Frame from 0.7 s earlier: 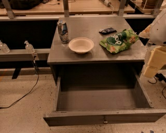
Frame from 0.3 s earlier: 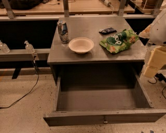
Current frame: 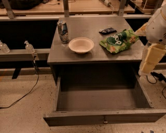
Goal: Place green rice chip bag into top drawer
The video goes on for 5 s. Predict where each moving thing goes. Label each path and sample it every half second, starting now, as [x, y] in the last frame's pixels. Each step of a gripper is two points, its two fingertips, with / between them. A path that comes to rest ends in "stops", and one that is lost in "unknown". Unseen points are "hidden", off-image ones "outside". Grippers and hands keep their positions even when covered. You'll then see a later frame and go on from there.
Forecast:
green rice chip bag: [120, 41] [120, 41] [120, 41] [120, 41] [120, 41] [120, 42] [121, 41] [121, 42] [121, 46] [122, 57] [117, 79]
robot gripper with yellow fingers: [142, 75]/[135, 33] [136, 59]/[126, 24] [130, 53]/[118, 22] [125, 52]/[113, 26] [122, 53]/[112, 34] [121, 51]/[114, 36] [120, 48]/[115, 35] [118, 47]/[116, 34] [116, 50]/[116, 37] [116, 63]/[117, 49] [112, 85]/[112, 73]

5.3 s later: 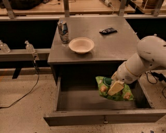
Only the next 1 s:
green rice chip bag: [114, 89] [111, 92] [102, 101]
robot gripper with yellow fingers: [109, 94]/[109, 83] [109, 96]/[109, 81] [109, 102]/[110, 75]

